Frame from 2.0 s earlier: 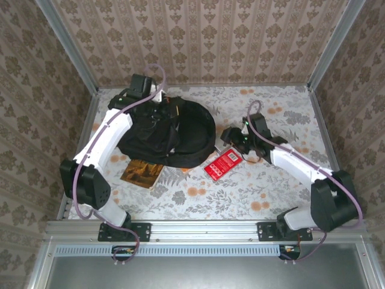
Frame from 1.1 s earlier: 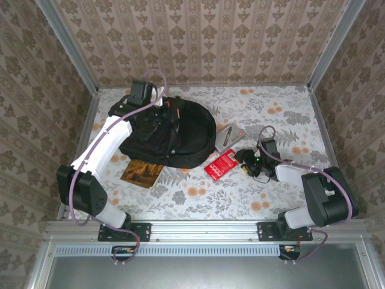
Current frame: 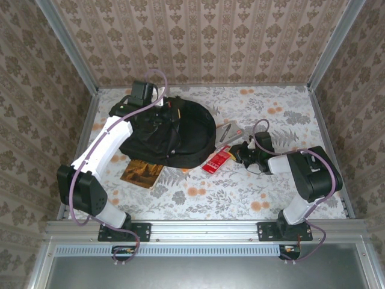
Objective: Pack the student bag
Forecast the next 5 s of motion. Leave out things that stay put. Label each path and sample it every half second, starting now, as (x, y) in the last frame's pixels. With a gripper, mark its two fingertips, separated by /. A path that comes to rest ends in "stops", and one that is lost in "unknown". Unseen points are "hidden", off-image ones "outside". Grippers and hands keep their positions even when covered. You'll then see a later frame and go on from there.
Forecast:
red book: (217, 159) (228, 151) (223, 122) (197, 120) (177, 117) hidden hidden hidden hidden hidden hidden
gray book: (226, 136) (226, 136) (226, 136) (226, 136) (226, 136) (226, 136) (226, 136) (226, 135) (227, 137) (232, 144) (230, 154)
robot's left gripper: (179, 116)/(179, 116) (178, 114)/(178, 114) (174, 103)/(174, 103) (172, 103)/(173, 103) (172, 102)/(172, 102) (167, 99)/(167, 99) (167, 108)/(168, 108) (170, 114)/(170, 114) stops
robot's right gripper: (228, 151)/(228, 152) (239, 142)/(239, 143) (235, 112)/(236, 113) (205, 98)/(206, 98) (177, 112)/(178, 113) (164, 114)/(172, 121) (184, 109)/(197, 115) (214, 103)/(227, 109) (213, 115)/(225, 119) (221, 131)/(234, 135) (227, 146)/(239, 153)

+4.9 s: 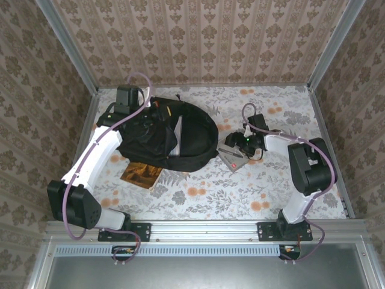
black backpack: (167, 135) (165, 134) (161, 134) (152, 136) (143, 139) stops
gray book: (232, 155) (223, 152) (217, 151) (215, 151) (215, 151) (215, 151) (216, 151) (221, 154) (226, 160) (223, 159) (219, 158)
orange paperback book: hidden hidden hidden hidden (188, 149) (188, 149) (188, 149) (193, 150) (197, 151) (197, 151) (194, 149)
robot's left gripper: (169, 113)/(169, 113) (168, 113)/(169, 113) (160, 112)/(160, 112) (140, 114)/(140, 113) (154, 117)/(156, 116) (190, 125)/(205, 125) (206, 138)/(221, 136) (216, 142)/(230, 138) (222, 147)/(235, 141) (222, 149)/(235, 143) (217, 148)/(231, 141)
robot's right gripper: (226, 144)/(238, 150) (220, 148)/(232, 155) (216, 142)/(225, 151) (206, 133)/(215, 142) (226, 142)/(240, 149) (229, 142)/(242, 151) (230, 151)/(240, 161) (233, 150)/(241, 161) (233, 148)/(240, 159) (230, 146)/(237, 158) (223, 144)/(230, 155)

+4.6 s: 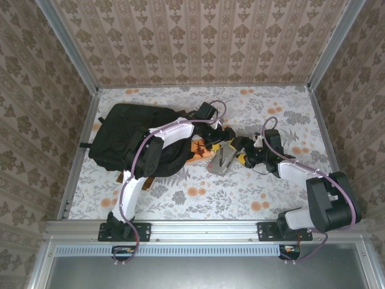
gray book: (223, 159) (218, 157) (214, 155) (214, 159) (214, 162) (214, 165) (214, 165) (215, 165) (219, 167) (222, 170) (224, 171)
orange paperback book: (197, 151) (193, 149) (189, 147) stops
robot's left gripper: (222, 149)/(235, 143) (216, 147)/(229, 141) (214, 145)/(227, 139) (212, 144)/(225, 138) (214, 147)/(226, 141) (199, 140)/(215, 136) (199, 161)/(218, 171) (203, 161)/(219, 174) (206, 165)/(222, 177) (212, 170)/(223, 178) (209, 167)/(224, 178)
robot's right gripper: (229, 145)/(235, 156) (222, 143)/(229, 154) (218, 141)/(226, 152) (210, 134)/(218, 145) (205, 132)/(212, 142) (219, 136)/(231, 141) (229, 147)/(243, 153) (239, 146)/(253, 152) (238, 150)/(252, 156) (237, 151)/(251, 158) (239, 155)/(252, 163)

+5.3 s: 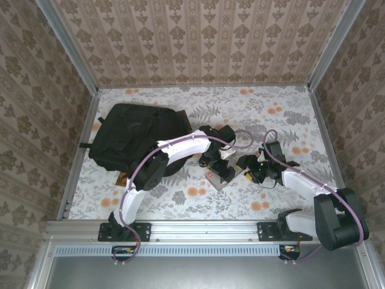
robot's left gripper: (211, 170)/(227, 181) (212, 171)/(228, 183) (213, 170)/(227, 181) (210, 169)/(221, 179) (209, 162)/(217, 176) (210, 161)/(217, 178) (206, 165)/(214, 183) (205, 155)/(217, 173) (198, 178)/(203, 181) stops
robot's right gripper: (237, 165)/(244, 173) (230, 168)/(235, 173) (232, 168)/(239, 176) (247, 147)/(257, 158) (240, 152)/(248, 161) (232, 160)/(237, 166) (228, 163)/(230, 167) (231, 165)/(234, 168) (238, 170)/(242, 173) (232, 175)/(239, 180) (227, 178)/(233, 182)

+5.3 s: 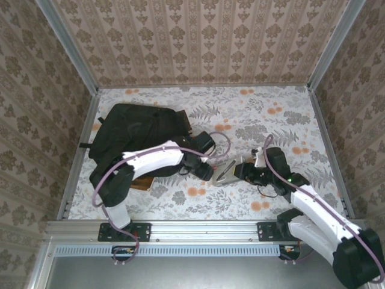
black backpack: (140, 139) (140, 139) (140, 139) (141, 139) (141, 139) (143, 139) (150, 138) (155, 133) (153, 132) (148, 131) (133, 128)
gray book: (229, 172) (238, 172) (236, 170) (235, 168) (234, 167) (229, 158) (205, 131) (176, 125) hidden hidden hidden
robot's left gripper: (198, 171)/(207, 176) (173, 126)/(193, 130) (174, 130)/(192, 130) (177, 128)/(186, 127) (178, 126)/(181, 125) (177, 119)/(177, 119) (174, 109)/(174, 108) (175, 97)/(176, 96) (164, 91)/(164, 91) (146, 89)/(147, 89) (124, 89)/(124, 88)
robot's right gripper: (233, 171)/(237, 173) (240, 172)/(245, 175) (239, 171)/(244, 174) (239, 171)/(243, 173) (238, 170)/(242, 172) (236, 161)/(240, 164) (208, 130)/(212, 133) (174, 122)/(178, 126) (156, 121)/(169, 126) (181, 117)/(194, 120) (198, 138)/(211, 143)

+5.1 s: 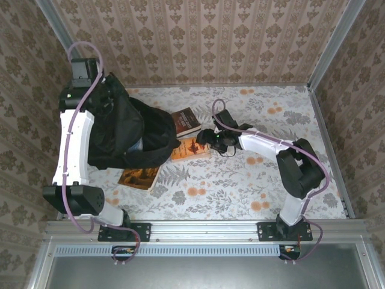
orange paperback book: (190, 149) (190, 149) (190, 149) (193, 150) (206, 159) (206, 159) (203, 158) (203, 157) (201, 157) (204, 153) (206, 149)
robot's left gripper: (120, 87)/(120, 87) (117, 79)/(120, 77) (147, 104)/(162, 99) (163, 134)/(178, 132) (180, 147)/(195, 145) (180, 154)/(194, 151) (186, 159)/(196, 155) (186, 159)/(197, 155) (177, 151)/(191, 147) (178, 151)/(190, 144) (189, 145)/(198, 138)
robot's right gripper: (199, 142)/(211, 147) (199, 145)/(211, 151) (201, 143)/(206, 147) (205, 149)/(206, 149) (219, 152)/(224, 155) (221, 153)/(231, 159) (215, 151)/(222, 158) (218, 150)/(220, 153) (217, 149)/(218, 150) (218, 146)/(218, 147) (226, 142)/(226, 143)

